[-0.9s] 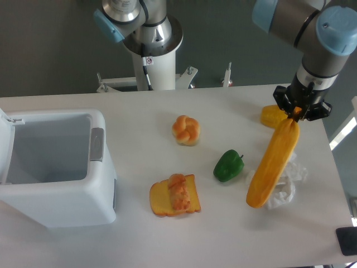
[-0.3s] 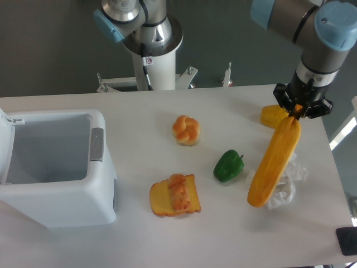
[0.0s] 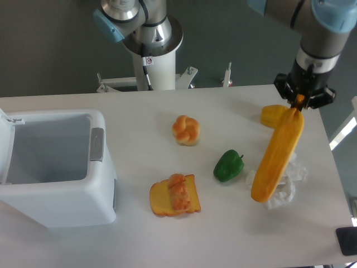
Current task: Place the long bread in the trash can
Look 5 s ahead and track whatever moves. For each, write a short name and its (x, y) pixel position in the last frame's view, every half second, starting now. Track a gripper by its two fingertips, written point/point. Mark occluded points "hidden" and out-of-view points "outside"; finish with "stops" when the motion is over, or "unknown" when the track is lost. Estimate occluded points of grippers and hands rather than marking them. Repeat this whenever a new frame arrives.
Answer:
long orange bread: (278, 153) (248, 121) (187, 100) (136, 76) (109, 87) (91, 101) (79, 124) (61, 156) (50, 184) (47, 197) (47, 197)
gripper: (298, 111)/(298, 111) (271, 72)/(271, 72) (214, 51)/(214, 51) (166, 28)/(166, 28) (131, 42)/(131, 42) (125, 60)/(125, 60) (119, 82)/(116, 78) (117, 101)/(93, 85) (110, 106)/(86, 90) (135, 120)/(105, 109) (214, 132)/(176, 123)

